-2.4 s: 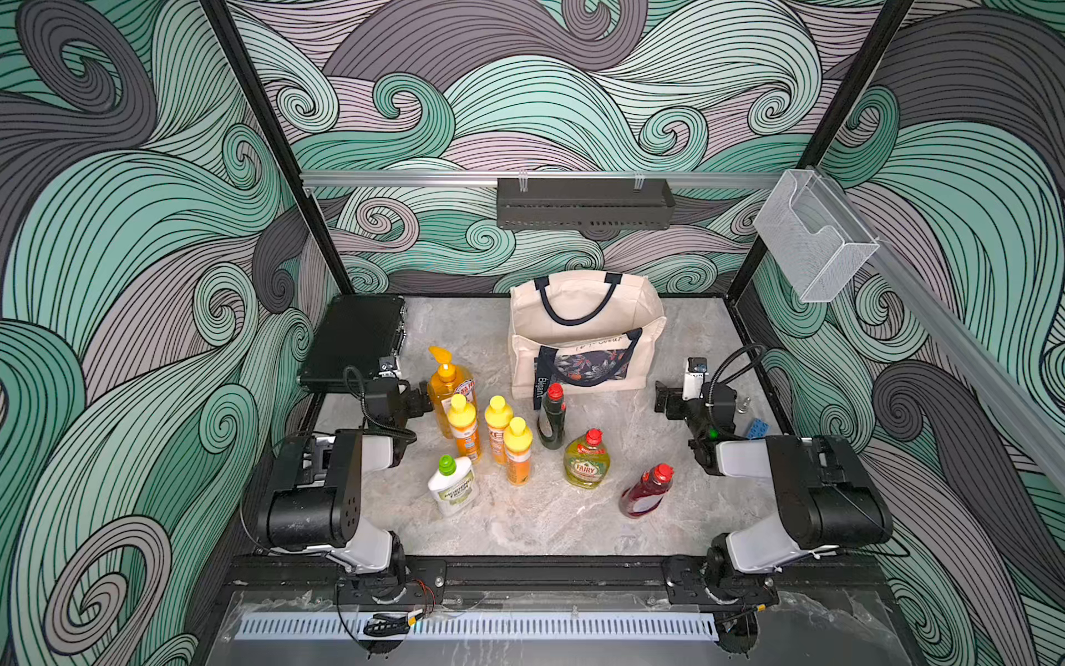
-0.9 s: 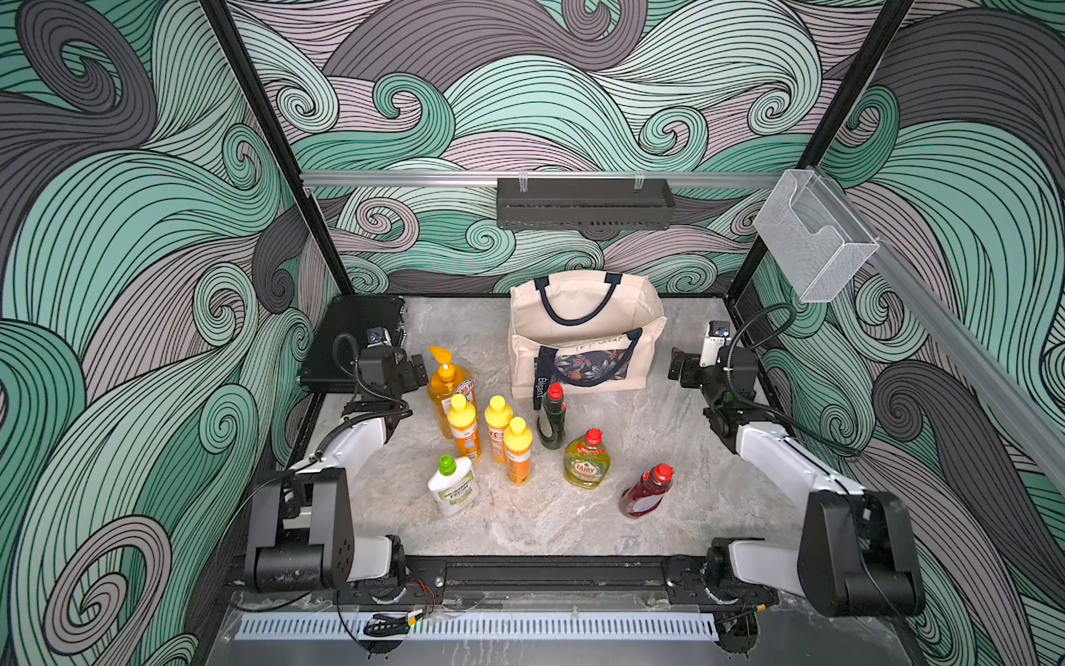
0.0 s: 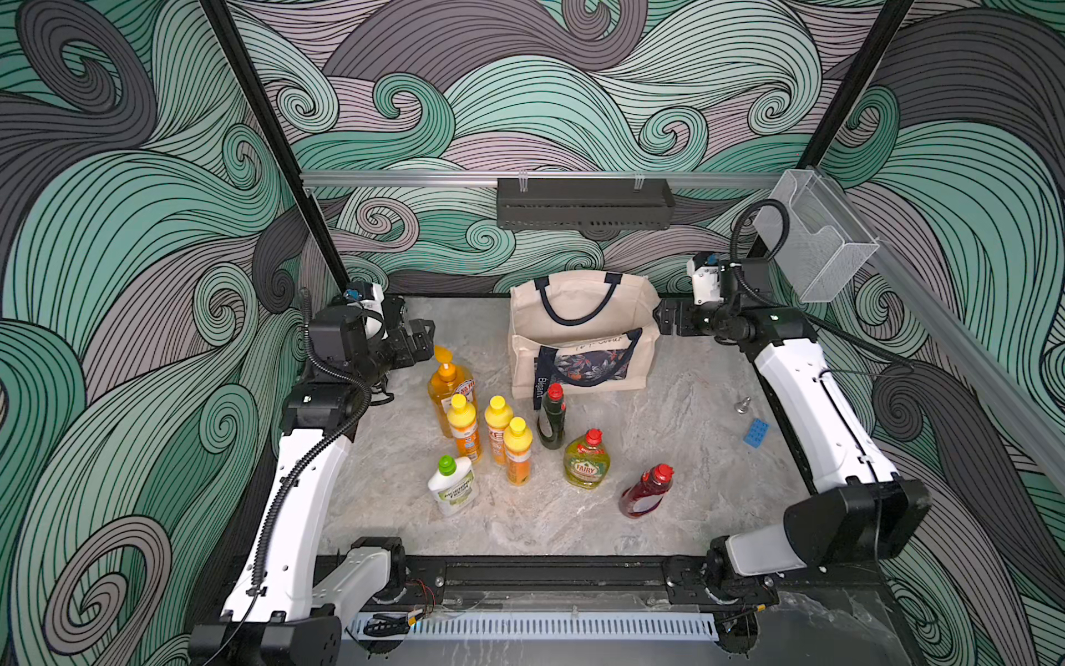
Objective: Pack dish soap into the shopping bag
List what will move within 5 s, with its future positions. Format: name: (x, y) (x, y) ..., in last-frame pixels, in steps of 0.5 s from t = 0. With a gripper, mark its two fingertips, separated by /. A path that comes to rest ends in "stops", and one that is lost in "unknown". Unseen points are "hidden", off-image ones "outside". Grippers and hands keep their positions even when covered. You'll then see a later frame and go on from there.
beige canvas shopping bag: (584, 335) (584, 335) (584, 335) (604, 343) (626, 354) stops
left gripper: (436, 326)/(433, 346) (449, 338)/(444, 360) (449, 338)/(444, 360) (449, 338)/(444, 360) (453, 338)/(447, 360) (454, 338)/(448, 360) (454, 338)/(448, 360) (459, 326)/(451, 349) (463, 332)/(455, 354) stops
right gripper: (654, 310)/(657, 325) (636, 306)/(637, 318) (641, 311)/(644, 318) (672, 323)/(674, 330) (694, 337)/(696, 344) (697, 335)/(698, 346) (703, 326)/(705, 339) (643, 362)/(643, 371) (571, 433)/(571, 440) (533, 451)/(533, 457) (516, 444)/(517, 451)

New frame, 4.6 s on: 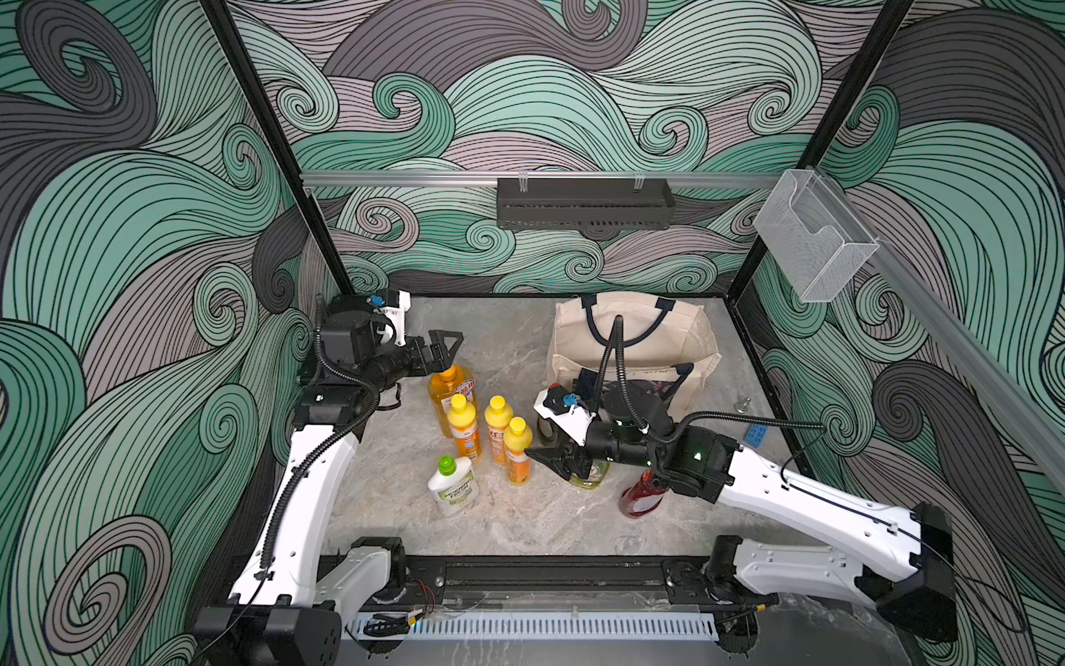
orange bottle with yellow cap: (517, 450) (517, 450) (517, 450) (517, 450) (517, 450) (516, 451) (523, 451) (532, 448) (533, 421) (545, 395) (558, 360)
left gripper: (464, 336)/(456, 358) (466, 335)/(458, 358) (467, 335)/(459, 358) (468, 335)/(459, 358) (468, 335)/(459, 358) (468, 335)/(459, 358) (468, 331)/(459, 354) (470, 327)/(462, 347) (500, 331)/(498, 338) (508, 331)/(506, 336) (512, 334)/(511, 339)
right gripper: (526, 448)/(526, 455) (513, 443)/(514, 450) (509, 435)/(508, 443) (509, 428)/(506, 437) (512, 424)/(507, 433) (511, 426)/(505, 435) (518, 427)/(511, 436) (528, 424)/(521, 434) (530, 396)/(523, 404) (541, 362)/(535, 372) (557, 326)/(550, 336)

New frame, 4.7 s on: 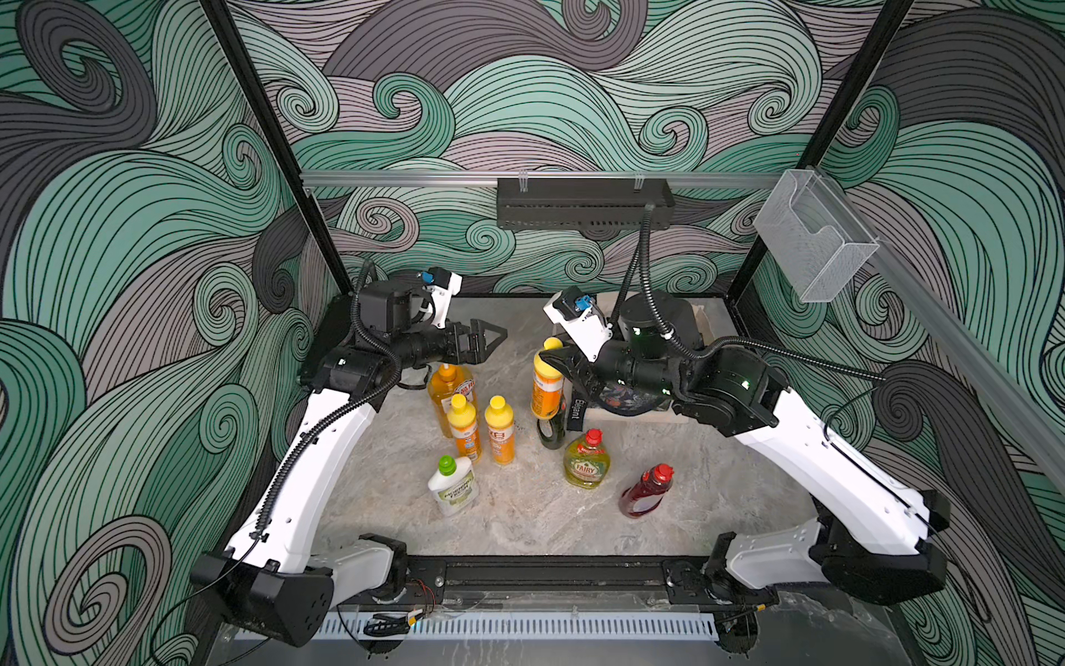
orange bottle with yellow cap: (548, 378) (568, 345) (589, 313) (622, 306) (645, 321) (656, 338) (667, 346) (668, 348) (667, 351) stops
left gripper: (508, 331)/(506, 336) (516, 336)/(515, 342) (529, 340)/(527, 347) (548, 341)/(546, 348) (550, 348)/(548, 353) (551, 353)/(550, 358) (560, 353)/(558, 358) (567, 349)/(565, 354) (566, 348)/(564, 353) (566, 358)/(564, 362) (566, 358)/(564, 361)
right gripper: (546, 346)/(539, 356) (567, 309)/(560, 319) (590, 272)/(581, 282) (625, 260)/(616, 268) (649, 277)/(641, 284) (661, 297)/(654, 305) (676, 307)/(669, 315) (682, 308)/(676, 317) (679, 310)/(674, 320) (680, 315)/(674, 325) (681, 320)/(676, 331)

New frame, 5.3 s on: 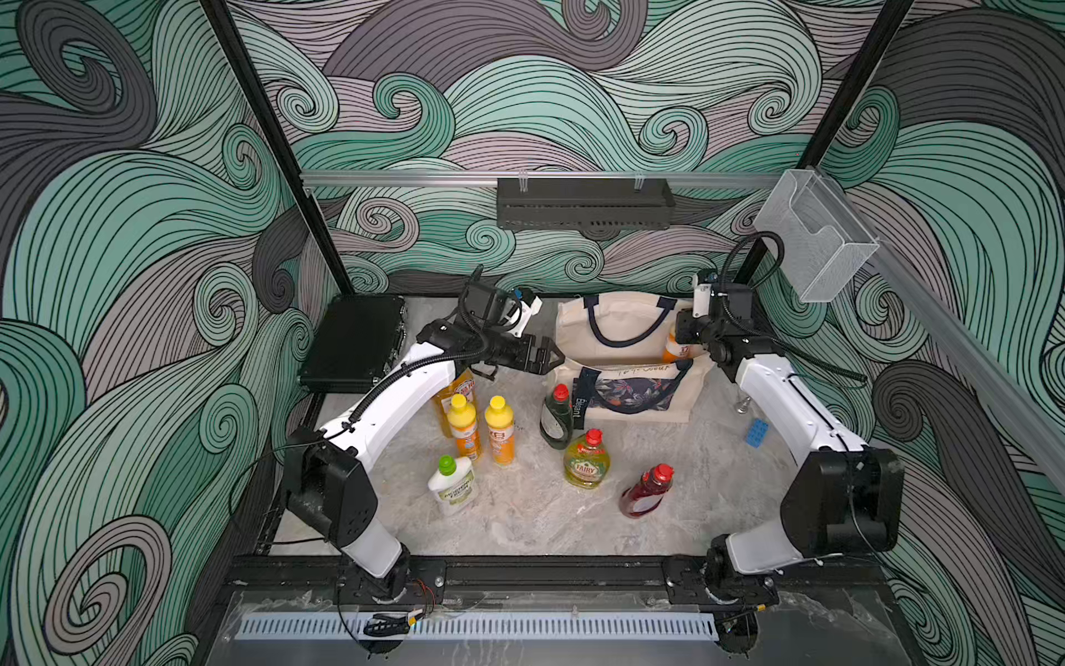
left gripper: (566, 358)/(564, 361) (563, 355)/(561, 359) (560, 352)/(559, 357) (546, 346)/(545, 351) (525, 337)/(523, 343) (503, 329)/(502, 335) stops
right gripper: (682, 320)/(677, 333) (682, 314)/(678, 330) (681, 309)/(679, 326) (648, 330)/(646, 346) (593, 370)/(592, 382) (539, 411)/(537, 418) (512, 418)/(509, 425) (500, 413)/(496, 421) (496, 408)/(490, 418) stops

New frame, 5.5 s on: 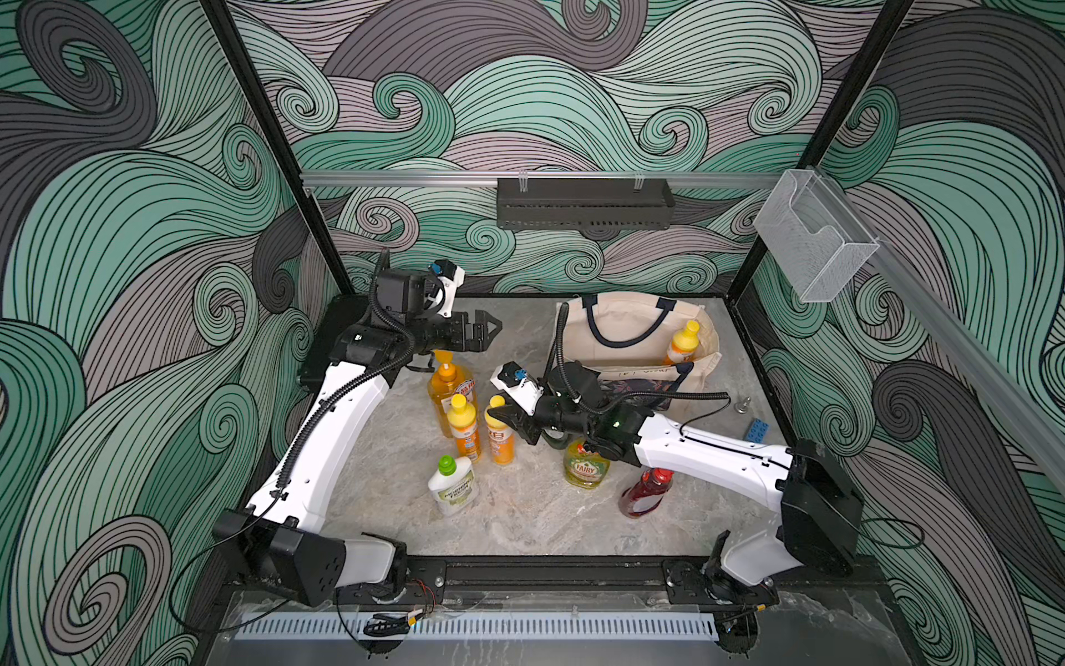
orange bottle with yellow cap: (501, 430) (519, 432) (529, 416) (535, 388) (541, 360) (554, 341) (568, 323) (589, 307) (637, 301) (659, 321) (667, 331)
left gripper: (503, 323)/(501, 330) (505, 324)/(503, 330) (507, 324)/(506, 330) (510, 324)/(508, 330) (513, 323)/(511, 330) (521, 328)/(519, 335) (529, 334)/(528, 340) (539, 340)/(537, 346) (554, 348)/(553, 353) (562, 353)/(561, 358) (565, 355)/(563, 360)
right gripper: (494, 405)/(486, 415) (511, 407)/(503, 416) (522, 389)/(514, 398) (531, 359)/(521, 368) (539, 328)/(529, 338) (554, 308)/(544, 318) (569, 288)/(559, 298) (590, 270)/(580, 280) (637, 263)/(627, 271) (664, 283)/(654, 290) (676, 295)/(666, 302)

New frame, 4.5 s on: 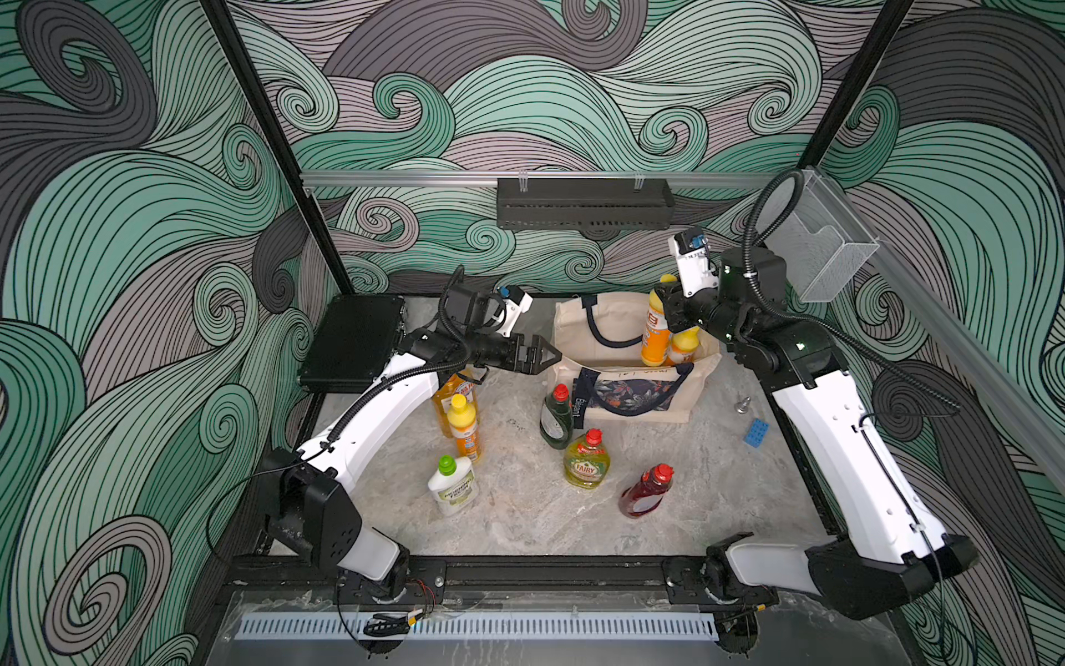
orange bottle with yellow cap: (659, 321) (667, 331) (676, 341) (682, 356) (684, 368) (684, 373) hidden hidden hidden hidden hidden
right gripper: (664, 283)/(654, 290) (676, 295)/(666, 302) (691, 306)/(681, 313) (697, 323)/(687, 330) (701, 337)/(691, 344) (698, 343)/(688, 352) stops

